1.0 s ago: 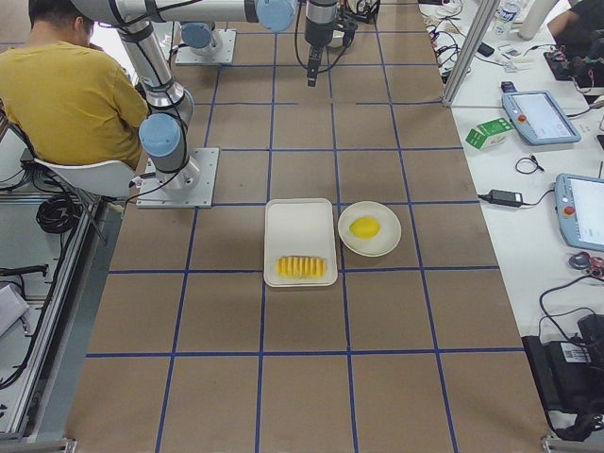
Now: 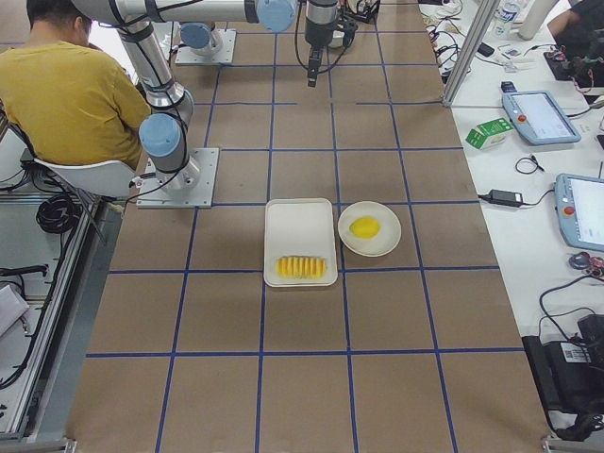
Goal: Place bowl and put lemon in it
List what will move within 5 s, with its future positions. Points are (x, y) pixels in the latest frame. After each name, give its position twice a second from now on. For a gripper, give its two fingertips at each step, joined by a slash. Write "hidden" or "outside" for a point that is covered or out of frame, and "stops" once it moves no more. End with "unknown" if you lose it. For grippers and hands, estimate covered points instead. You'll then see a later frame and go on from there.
yellow lemon: (364, 227) (364, 227) (364, 227) (364, 227) (364, 227) (364, 227) (364, 227) (364, 227) (364, 227) (363, 205) (362, 171)
right gripper: (311, 87)/(312, 80) (318, 104)/(319, 97) (324, 121)/(325, 114) (330, 138)/(331, 130) (345, 171)/(345, 162) (360, 205)/(360, 194) (369, 229)/(368, 217) (369, 237)/(367, 224) (369, 236)/(367, 224) (368, 214)/(366, 202) (366, 180)/(365, 169)
left gripper: outside outside outside outside outside outside (334, 29)/(334, 26) (334, 29)/(334, 27) (336, 33)/(336, 30) (334, 48)/(334, 45) (332, 68)/(332, 65)

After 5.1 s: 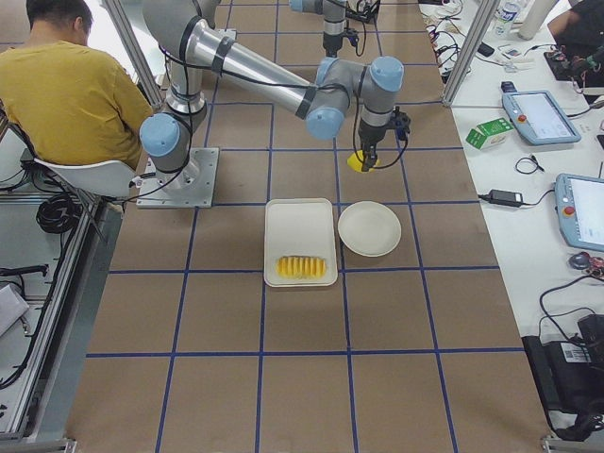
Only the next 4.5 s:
yellow lemon: (361, 161) (355, 113) (349, 94) (344, 82) (339, 81) (336, 84) (334, 88) stops
right gripper: (365, 171)/(364, 160) (357, 122)/(357, 111) (350, 103)/(350, 93) (344, 91)/(344, 81) (338, 90)/(338, 80) (336, 92)/(336, 83) (335, 95)/(335, 86) (333, 96)/(333, 87) (330, 90)/(330, 82) (326, 85)/(327, 78)

